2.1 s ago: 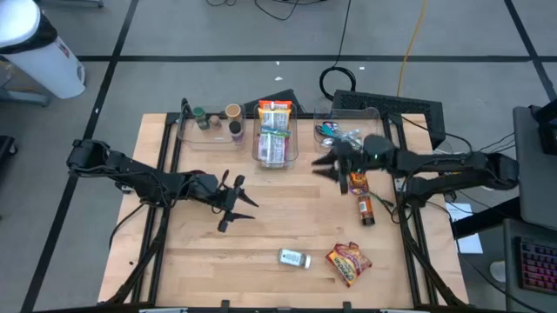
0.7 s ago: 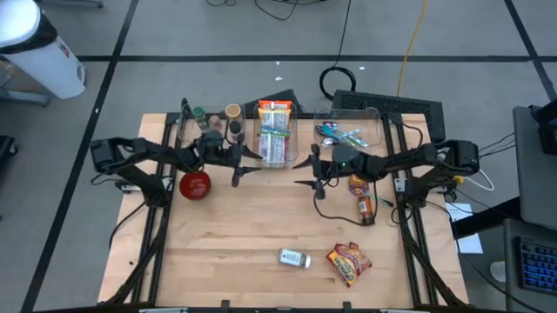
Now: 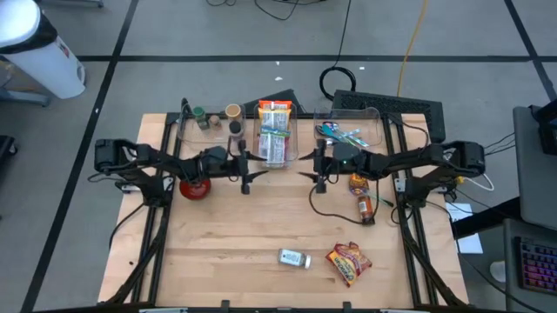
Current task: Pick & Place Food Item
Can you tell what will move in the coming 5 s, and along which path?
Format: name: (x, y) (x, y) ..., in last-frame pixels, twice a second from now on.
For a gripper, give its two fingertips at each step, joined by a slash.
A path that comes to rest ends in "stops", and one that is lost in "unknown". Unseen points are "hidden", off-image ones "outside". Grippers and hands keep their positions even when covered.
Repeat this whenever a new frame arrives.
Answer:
orange snack packet: (358, 177) (358, 177) (358, 177) (358, 177) (358, 176) (358, 175) (356, 175) (338, 178) (311, 182) (293, 187) (284, 187)
robot's left gripper: (268, 161)/(269, 171) (270, 165)/(270, 176) (270, 167)/(270, 178) (270, 167)/(270, 178) (270, 167)/(270, 178) (270, 167)/(270, 178) (270, 167)/(270, 178) (270, 167)/(270, 178) (279, 180)/(277, 191) (284, 179)/(283, 190) (285, 183)/(284, 194)
robot's right gripper: (296, 174)/(297, 162) (317, 180)/(319, 168) (336, 194)/(338, 182) (349, 192)/(352, 181) (353, 190)/(356, 180) (354, 185)/(355, 183) (354, 184)/(354, 184) (338, 181)/(338, 181) (310, 186)/(310, 186) (298, 189)/(298, 189) (288, 184)/(288, 184)

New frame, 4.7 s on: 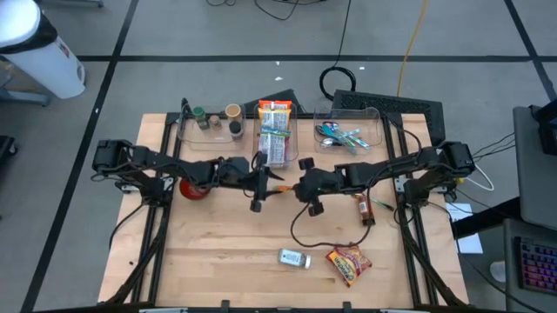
orange snack packet: (288, 189) (281, 185) (277, 186) (276, 186) (276, 185) (276, 185) (273, 177) (268, 165) (249, 152) (227, 140) (208, 128)
robot's left gripper: (284, 180)/(283, 192) (285, 181)/(284, 192) (284, 177)/(284, 189) (282, 172)/(283, 183) (282, 172)/(283, 183) (283, 177)/(283, 178) (284, 176)/(284, 177) (275, 161)/(275, 161) (246, 146)/(246, 146) (216, 132)/(216, 132) (204, 121)/(204, 121)
robot's right gripper: (294, 187)/(294, 187) (286, 183)/(286, 183) (282, 181)/(282, 181) (281, 180)/(281, 180) (281, 180)/(281, 180) (281, 180)/(281, 180) (282, 175)/(282, 171) (294, 174)/(296, 162) (315, 171)/(319, 160) stops

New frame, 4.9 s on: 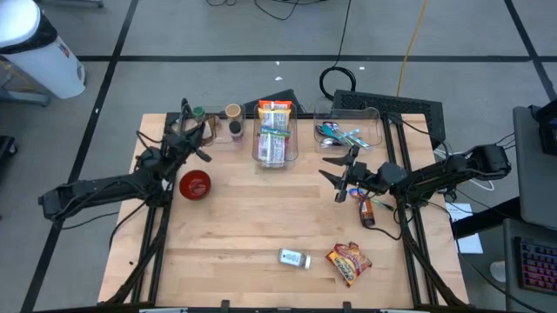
orange snack packet: (209, 130) (202, 120) (204, 115) (214, 118) (217, 117) (219, 116) stops
robot's left gripper: (206, 123)/(206, 123) (195, 112)/(195, 112) (202, 109)/(202, 109) (214, 111)/(214, 111) (216, 112)/(216, 112) (220, 109)/(220, 109) (219, 110)/(221, 110) (220, 111)/(221, 111) (221, 111)/(222, 112) (218, 110)/(225, 113) (215, 104)/(223, 108)

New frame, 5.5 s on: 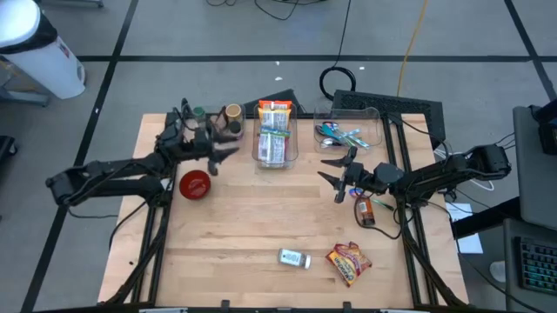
scissors with blue and pink handles: (369, 198) (369, 198) (369, 198) (369, 198) (369, 198) (369, 198) (368, 195) (361, 187) (347, 174) (338, 156) (339, 130)
red-brown spice bottle with black cap: (366, 210) (366, 210) (366, 210) (366, 210) (366, 212) (354, 219) (338, 226) (333, 230) (336, 228) (339, 226) (343, 224)
robot's left gripper: (238, 137)/(240, 146) (250, 175)/(247, 185) (255, 186)/(253, 196) stops
robot's right gripper: (317, 171)/(320, 161) (313, 184)/(315, 174) (346, 186)/(350, 177) (375, 191)/(381, 184) (375, 199)/(380, 191) (371, 198)/(375, 190) (367, 189)/(367, 188) (360, 187)/(360, 186) (343, 180)/(343, 180) (333, 153)/(333, 153) (340, 120)/(340, 120)

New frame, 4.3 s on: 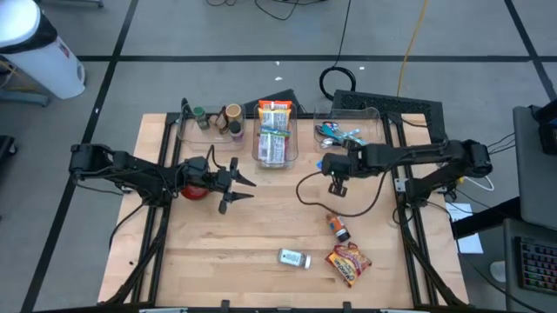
scissors with blue and pink handles: (338, 166) (339, 140) (340, 114) (339, 125) (338, 132) stops
robot's left gripper: (257, 187)/(254, 196) (257, 187)/(254, 197) (257, 186)/(254, 197) (257, 185)/(255, 195) (257, 185)/(255, 195) (257, 185)/(255, 195) (257, 185)/(255, 195) (257, 185)/(255, 195) (256, 190)/(254, 200) (258, 189)/(256, 200) (271, 202)/(268, 212)
robot's right gripper: (336, 168)/(336, 168) (342, 131)/(342, 131) (337, 113)/(337, 113) (335, 125)/(335, 125) (335, 132)/(335, 132) (333, 133)/(334, 130) (331, 127)/(332, 121) (317, 143)/(319, 136) (298, 203)/(298, 196) (307, 208)/(305, 201) (298, 217)/(296, 211)

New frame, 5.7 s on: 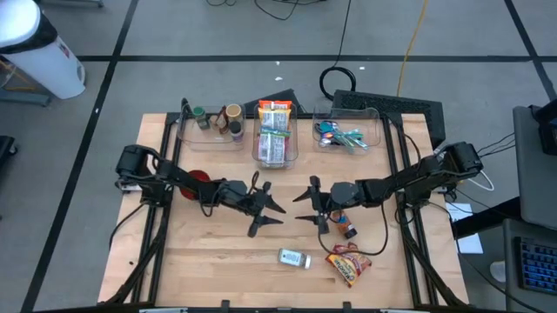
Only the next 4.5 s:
spice jar with white label: (294, 258) (294, 258) (294, 258) (294, 258) (294, 258) (294, 258) (294, 258) (294, 258) (295, 256) (299, 248)
robot's left gripper: (286, 213)/(283, 223) (284, 216)/(281, 226) (287, 225)/(282, 239) (284, 236)/(275, 255) (287, 237)/(278, 256) (286, 244)/(278, 265) (289, 250)/(284, 270) (289, 245)/(285, 265) (288, 244)/(285, 260) (290, 245)/(288, 257)
robot's right gripper: (295, 217)/(293, 202) (297, 222)/(294, 206) (299, 222)/(297, 207) (300, 210)/(300, 195) (299, 191)/(303, 177) (304, 196)/(309, 185) (304, 202)/(310, 190) (305, 202)/(310, 191) (305, 203)/(310, 192) (300, 210)/(305, 198)

